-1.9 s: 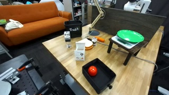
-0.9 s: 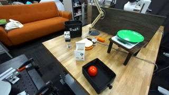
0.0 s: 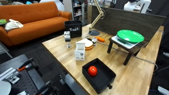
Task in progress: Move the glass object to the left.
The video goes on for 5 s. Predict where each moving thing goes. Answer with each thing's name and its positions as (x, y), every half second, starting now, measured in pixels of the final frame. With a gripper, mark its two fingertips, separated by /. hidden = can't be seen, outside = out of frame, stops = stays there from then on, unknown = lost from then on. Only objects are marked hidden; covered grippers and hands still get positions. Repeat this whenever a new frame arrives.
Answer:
gripper: outside outside (54, 8)/(48, 6) (57, 9)/(51, 7) (57, 10)/(51, 7) (61, 15)/(56, 11) (61, 16)/(57, 12) (60, 18)/(57, 14) (62, 25)/(60, 20) (62, 25)/(60, 20) (63, 28)/(61, 23)

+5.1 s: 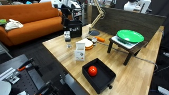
clear glass bottle with dark band: (68, 39) (68, 39) (68, 39) (68, 39) (68, 39) (68, 39) (64, 36) (59, 38) (58, 36) (58, 33) (58, 31)
gripper: (64, 30)/(62, 25) (66, 32)/(64, 27) (66, 34)/(64, 29) (68, 37)/(67, 32) (68, 37)/(67, 34) (67, 37)/(66, 34) (64, 34)/(63, 31) (60, 36)/(58, 33) (59, 33)/(56, 31) (58, 31)/(55, 28) (61, 29)/(57, 28)

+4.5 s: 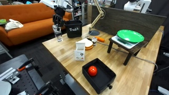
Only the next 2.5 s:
clear glass bottle with dark band: (58, 33) (58, 31) (59, 29) (58, 30) (58, 32) (58, 34)
gripper: (58, 31)/(55, 28) (61, 29)/(57, 28) (60, 25)/(56, 25) (59, 28)/(55, 27) (59, 30)/(55, 29) (61, 27)/(55, 26)

